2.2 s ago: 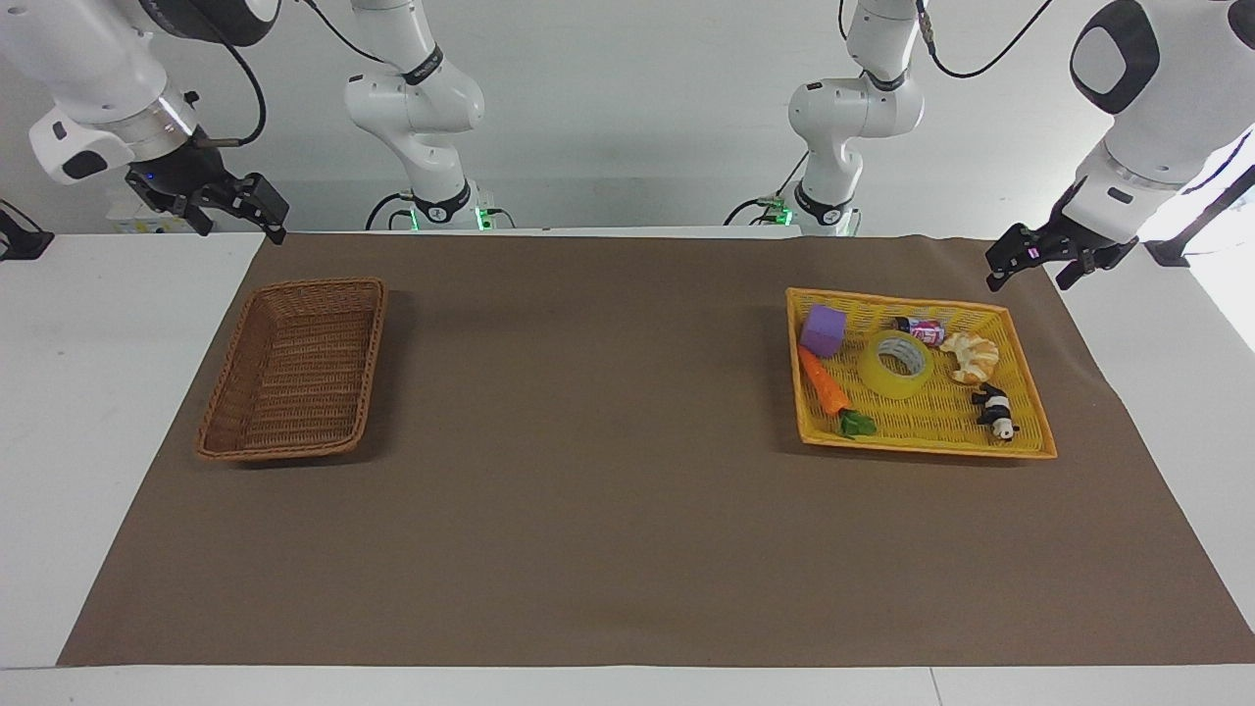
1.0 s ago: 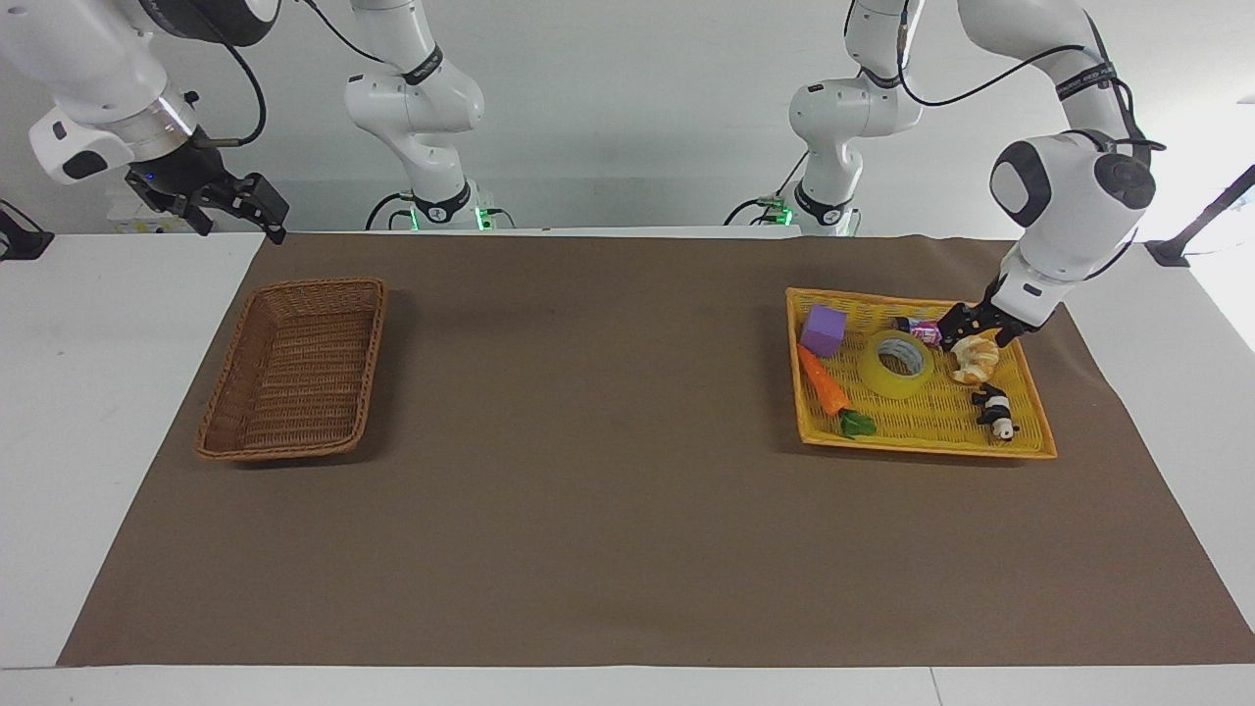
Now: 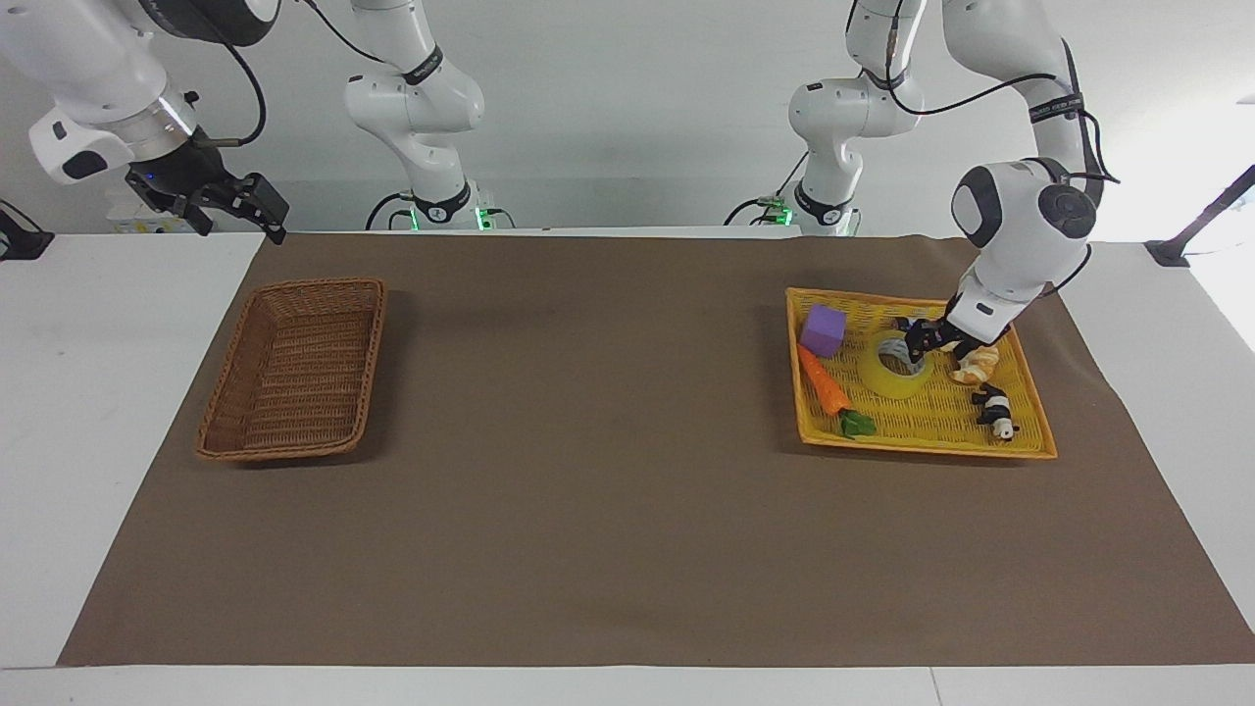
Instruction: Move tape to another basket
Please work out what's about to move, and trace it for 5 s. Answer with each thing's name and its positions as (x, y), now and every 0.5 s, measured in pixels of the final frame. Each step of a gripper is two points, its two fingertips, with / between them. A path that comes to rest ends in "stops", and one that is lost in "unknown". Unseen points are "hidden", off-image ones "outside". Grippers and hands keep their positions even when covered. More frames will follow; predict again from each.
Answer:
yellow tape roll: (896, 363) (896, 363) (896, 363) (895, 361) (892, 359) (900, 368) (826, 348) (708, 313) (682, 302) stops
robot's left gripper: (914, 361)/(956, 357) (906, 366)/(945, 362) (900, 368)/(935, 361) (899, 366)/(930, 358) (905, 365)/(915, 363) (926, 374)/(938, 371) (819, 356)/(830, 354) (716, 323)/(727, 322) (688, 312)/(699, 312) stops
robot's right gripper: (209, 230)/(278, 238) (209, 230)/(278, 238) (209, 230)/(278, 238) (209, 230)/(278, 238) (209, 230)/(278, 238) (209, 230)/(278, 238) (209, 230)/(278, 238) (209, 230)/(278, 238) (226, 236)/(295, 234) (333, 259)/(378, 228) (485, 297)/(520, 257)

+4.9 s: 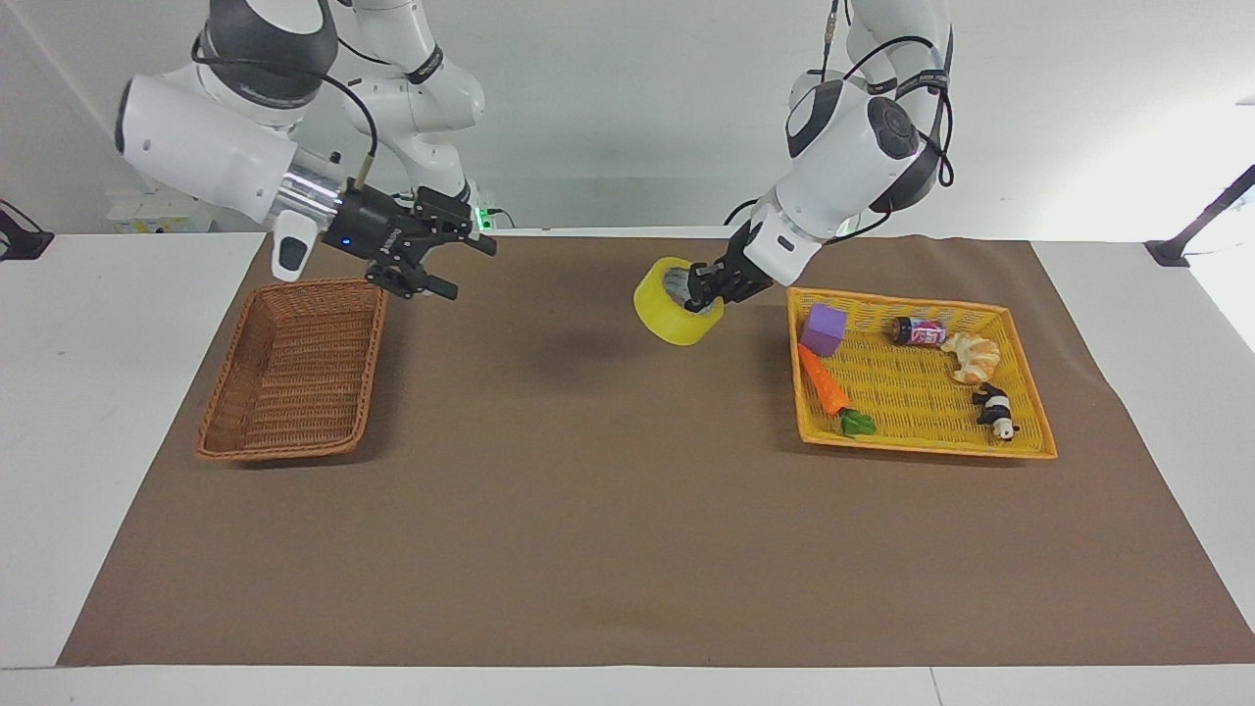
yellow tape roll: (678, 300) (677, 300) (677, 300) (677, 300) (677, 300) (677, 300) (677, 302) (677, 302) (676, 302) (668, 306) (527, 327)
robot's left gripper: (689, 313)/(700, 313) (686, 312)/(697, 312) (686, 312)/(697, 312) (686, 313)/(697, 312) (686, 313)/(698, 312) (686, 313)/(698, 312) (688, 313)/(699, 313) (686, 303)/(711, 300) (813, 296)/(858, 287) (979, 300)/(1031, 293) (1025, 290)/(1078, 287)
robot's right gripper: (459, 292)/(494, 250) (579, 306)/(615, 267) (610, 314)/(648, 277) (621, 309)/(658, 275) (630, 307)/(666, 274) (640, 303)/(672, 275) (645, 303)/(666, 284) (644, 304)/(665, 285) (644, 304)/(665, 285) (640, 306)/(661, 287) (497, 330)/(513, 311)

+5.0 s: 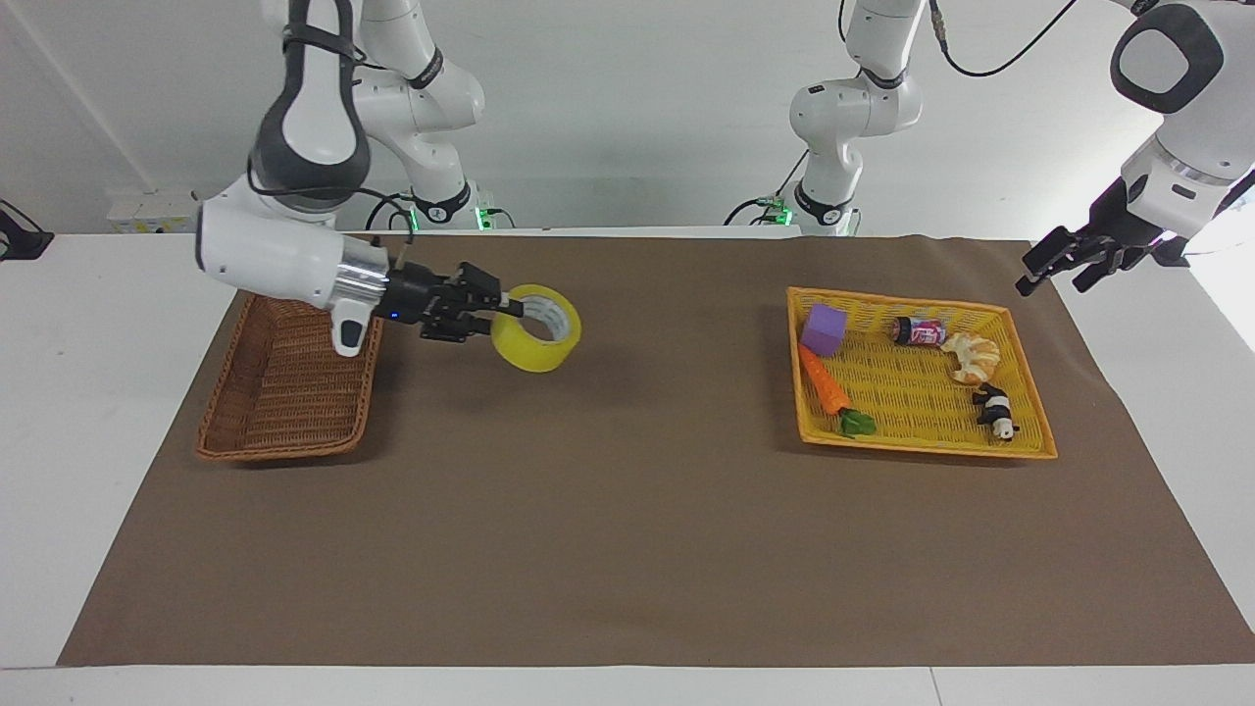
yellow tape roll: (535, 328) (371, 326) (320, 334) (320, 343) (319, 352) (312, 360) stops
robot's left gripper: (1026, 290)/(1079, 286) (1020, 291)/(1074, 288) (1021, 291)/(1075, 287) (1035, 291)/(1094, 284) (1020, 278)/(1091, 272) (1030, 277)/(1100, 271) (1027, 281)/(1095, 275) (1030, 261)/(1100, 257) stops
robot's right gripper: (506, 330)/(523, 311) (341, 328)/(355, 310) (291, 335)/(305, 318) (295, 348)/(309, 331) (295, 352)/(309, 335) (261, 355)/(292, 324) (242, 338)/(287, 307) (236, 304)/(300, 289) (227, 263)/(299, 257) (211, 258)/(287, 253) (206, 256)/(283, 252)

